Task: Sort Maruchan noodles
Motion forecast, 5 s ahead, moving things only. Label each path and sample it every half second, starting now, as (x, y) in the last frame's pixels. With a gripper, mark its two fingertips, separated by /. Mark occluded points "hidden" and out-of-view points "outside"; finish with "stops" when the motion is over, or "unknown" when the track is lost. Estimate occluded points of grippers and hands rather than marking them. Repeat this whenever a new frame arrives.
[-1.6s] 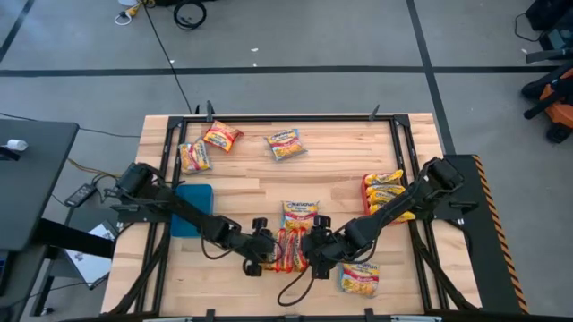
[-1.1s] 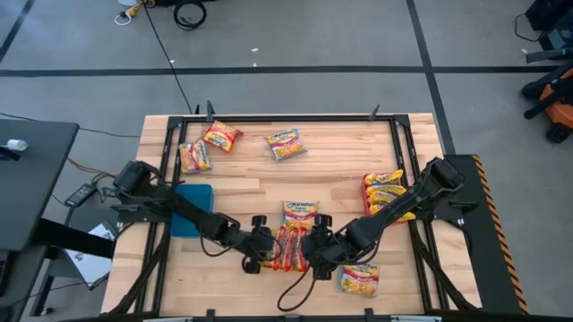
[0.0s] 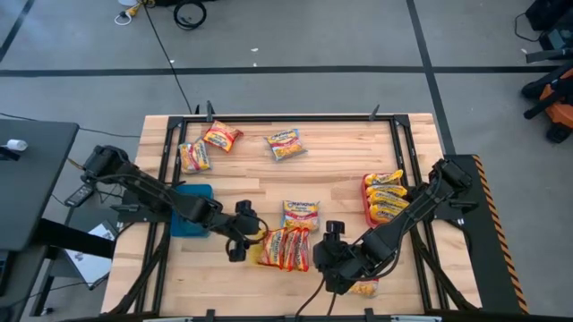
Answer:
yellow plastic bin: (278, 248) (278, 247) (278, 247) (274, 244) (269, 242) (265, 240) (262, 241) (267, 245) (277, 250) (273, 245) (275, 245)
red Maruchan packet 2: (272, 248) (274, 247) (275, 247) (271, 244) (267, 241) (263, 240) (261, 241) (265, 245) (272, 250) (268, 246) (270, 244)
red Maruchan packet 3: (290, 250) (290, 249) (290, 248) (285, 245) (280, 242) (275, 240) (272, 241) (276, 246) (285, 251) (281, 246) (285, 245)
red Maruchan packet 4: (302, 250) (302, 249) (303, 249) (297, 246) (292, 243) (287, 241) (284, 242) (289, 246) (298, 251) (294, 246) (298, 246)
robot's left gripper: (261, 230)/(260, 243) (267, 236)/(267, 249) (268, 237)/(268, 249) (263, 232)/(261, 245) (250, 232)/(249, 245) (253, 220)/(252, 233) (244, 231)/(241, 243) (263, 234)/(261, 246) (271, 241)/(270, 251) (264, 234)/(263, 244) (268, 234)/(268, 244)
robot's right gripper: (317, 263)/(317, 246) (320, 263)/(321, 247) (312, 260)/(313, 245) (310, 255)/(310, 241) (307, 251)/(308, 237) (296, 249)/(296, 235) (288, 245)/(289, 231) (293, 247)/(294, 232) (298, 250)/(299, 236) (300, 247)/(301, 232) (289, 247)/(289, 231)

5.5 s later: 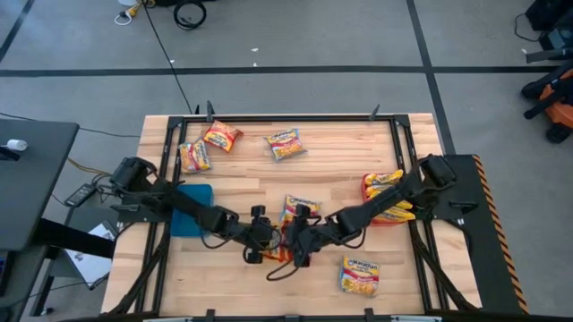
robot's left gripper: (276, 233)/(276, 242) (278, 232)/(278, 242) (279, 232)/(279, 242) (282, 233)/(282, 244) (277, 231)/(275, 247) (273, 231)/(271, 247) (276, 226)/(274, 242) (277, 222)/(276, 238) (266, 216)/(265, 232) (238, 165)/(244, 179) (218, 144)/(217, 156)
robot's right gripper: (281, 243)/(282, 227) (273, 238)/(274, 222) (288, 243)/(288, 227) (279, 242)/(280, 226) (279, 241)/(280, 225) (280, 244)/(280, 228) (268, 239)/(270, 223) (272, 238)/(274, 224) (277, 238)/(279, 224) (280, 237)/(282, 221) (298, 251)/(299, 234)

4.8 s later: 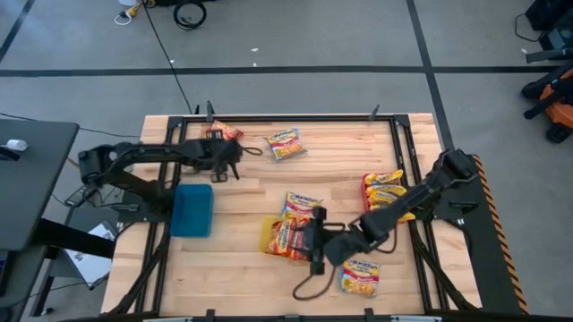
red Maruchan packet 1: (222, 136) (222, 136) (222, 134) hidden (250, 191) (256, 219) (263, 225) (267, 230) (267, 234) (267, 242) (267, 241)
robot's left gripper: (224, 147)/(225, 159) (221, 138)/(218, 149) (218, 138)/(217, 146) (220, 139)/(220, 140) (239, 161)/(239, 161) (256, 223)/(256, 223) (267, 226)/(267, 226) (265, 229)/(265, 230) (265, 230)/(265, 230) (262, 242)/(262, 242) (262, 240)/(262, 240)
robot's right gripper: (292, 247)/(293, 231) (299, 249)/(301, 232) (300, 249)/(301, 232) (300, 249)/(301, 232) (303, 250)/(303, 233) (316, 249)/(316, 233) (318, 252)/(317, 236) (320, 257)/(319, 241) (321, 258)/(320, 241) (321, 255)/(320, 239) (285, 213)/(288, 198)

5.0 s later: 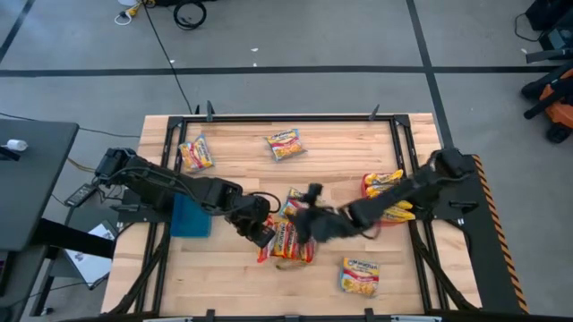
red Maruchan packet 1: (267, 241) (264, 250) (265, 248) (266, 234) (270, 234) (272, 237) (270, 236) (268, 236) (265, 231) (263, 226) (263, 223)
red Maruchan packet 4: (308, 241) (311, 245) (310, 246) (309, 247) (310, 248) (309, 249) (306, 251) (304, 253) (300, 250) (297, 247) (296, 246)
robot's left gripper: (262, 240)/(262, 240) (260, 240)/(260, 240) (261, 239)/(262, 239) (267, 216)/(267, 216) (267, 222)/(268, 222) (269, 236)/(269, 236) (272, 234)/(272, 234) (268, 228)/(269, 228) (266, 231)/(266, 231) (260, 219)/(262, 220) (260, 216)/(265, 222)
robot's right gripper: (285, 213)/(288, 198) (267, 235)/(267, 221) (267, 231)/(267, 217) (283, 241)/(283, 225) (279, 246)/(279, 230) (273, 226)/(276, 211) (277, 237)/(278, 221) (277, 233)/(278, 217) (271, 230)/(273, 215) (276, 231)/(277, 215) (269, 222)/(273, 207)

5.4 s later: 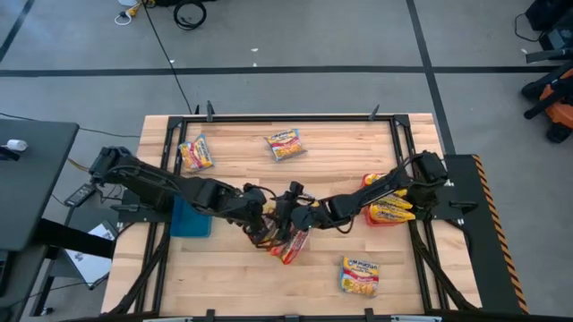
yellow plastic bin: (278, 231) (273, 224) (271, 222) (271, 221) (270, 220) (268, 221) (267, 224) (266, 227) (266, 230) (267, 232) (268, 235)
red Maruchan packet 1: (263, 220) (261, 213) (263, 209) (263, 208) (263, 207) (261, 208) (259, 211) (257, 214) (256, 217) stops
red Maruchan packet 2: (273, 231) (269, 222) (269, 219) (269, 218) (268, 218) (267, 219) (266, 222) (266, 225) (265, 228) stops
red Maruchan packet 3: (284, 239) (278, 230) (277, 228) (277, 228) (275, 228) (274, 228) (273, 231) (273, 234) (272, 237) (273, 240) (274, 241)
red Maruchan packet 4: (295, 246) (286, 237) (283, 238) (282, 239) (280, 238) (279, 238) (279, 241) (279, 243) (280, 246) (281, 248) (282, 250)
robot's left gripper: (259, 216)/(266, 227) (262, 227)/(267, 242) (267, 213)/(271, 222) (272, 214)/(277, 224) (268, 217)/(273, 227) (266, 218)/(268, 221) (267, 219)/(270, 227) (264, 219)/(264, 219) (263, 227)/(263, 227) (260, 234)/(260, 235) (260, 223)/(262, 229)
robot's right gripper: (267, 214)/(271, 200) (267, 202)/(273, 189) (278, 219)/(282, 204) (283, 232)/(287, 216) (284, 230)/(288, 215) (284, 230)/(288, 215) (284, 230)/(288, 215) (287, 237)/(290, 221) (289, 241)/(292, 225) (290, 241)/(292, 225) (287, 255)/(287, 238)

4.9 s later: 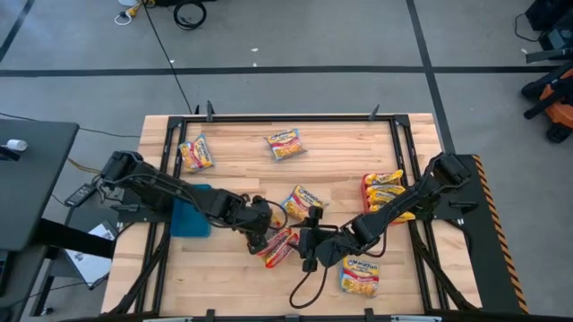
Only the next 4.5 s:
yellow plastic bin: (268, 234) (268, 235) (264, 224) (272, 218) (272, 214) (271, 214) (270, 215) (275, 219) (280, 235) (286, 258)
red Maruchan packet 1: (257, 222) (257, 222) (253, 217) (261, 214) (261, 212) (260, 212) (259, 214) (262, 219) (267, 235) (273, 257)
red Maruchan packet 2: (265, 233) (265, 233) (261, 224) (271, 217) (273, 213) (272, 213) (271, 215) (274, 219) (279, 235) (285, 260)
red Maruchan packet 3: (274, 241) (274, 241) (269, 230) (280, 219) (284, 212) (282, 212) (281, 214) (284, 218) (289, 235) (296, 261)
red Maruchan packet 4: (282, 250) (282, 250) (280, 235) (292, 221) (295, 211) (293, 212) (293, 213) (297, 216) (302, 234) (308, 262)
blue-edged Maruchan packet 1: (304, 206) (304, 206) (304, 205) (308, 198) (313, 192) stops
robot's left gripper: (262, 225)/(264, 230) (234, 202)/(237, 208) (236, 215)/(237, 220) (254, 218)/(254, 223) (252, 219)/(252, 224) (246, 223)/(246, 229) (236, 190)/(238, 195) (249, 195)/(250, 200) (253, 218)/(253, 224) (260, 253)/(259, 259)
robot's right gripper: (288, 244)/(290, 228) (293, 285)/(289, 269) (285, 254)/(286, 239) (305, 224)/(309, 210) (330, 231)/(332, 216) (331, 271)/(330, 255) (318, 221)/(323, 209) (297, 192)/(299, 181) (298, 222)/(299, 209) (307, 248)/(308, 235)

